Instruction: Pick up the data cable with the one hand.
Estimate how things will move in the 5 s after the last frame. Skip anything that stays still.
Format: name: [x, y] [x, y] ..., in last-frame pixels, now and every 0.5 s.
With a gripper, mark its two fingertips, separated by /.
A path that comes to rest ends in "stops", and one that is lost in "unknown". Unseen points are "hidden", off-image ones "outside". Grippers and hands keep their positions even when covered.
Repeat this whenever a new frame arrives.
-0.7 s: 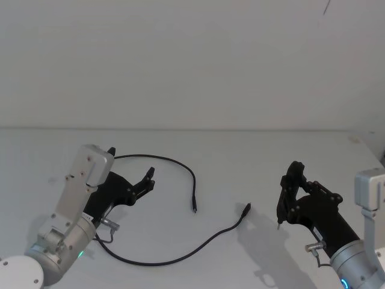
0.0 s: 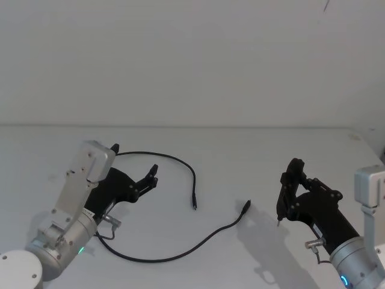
black electric screwdriver: [288, 190] [288, 190] [288, 190] [288, 190] [288, 192] [288, 192] [288, 192] [288, 192] [287, 186] [282, 161] [274, 135]
robot's left gripper: [119, 147]/[157, 168] [143, 160]/[177, 185] [180, 190]/[208, 220] [203, 207]/[229, 239] [211, 219]/[235, 249] [220, 228]/[234, 244] [224, 238]/[226, 241] [223, 218]/[224, 220] [221, 208]/[223, 210] stops
robot's right gripper: [286, 176]/[297, 173] [286, 176]/[297, 173] [286, 176]/[297, 173] [286, 176]/[297, 173] [286, 176]/[297, 173] [286, 176]/[297, 173] [286, 176]/[297, 173] [286, 176]/[297, 173] [285, 174]/[297, 171] [282, 139]/[294, 136] [273, 116]/[285, 113]

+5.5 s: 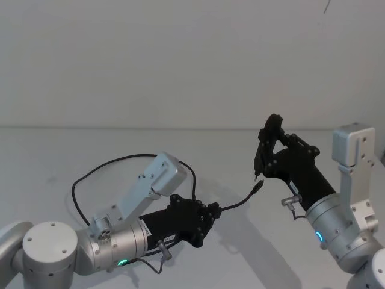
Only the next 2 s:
robot's right gripper: [264, 128]/[276, 125] [261, 136]/[273, 133] [264, 135]/[276, 132] [270, 131]/[282, 128] [269, 132]/[281, 128]

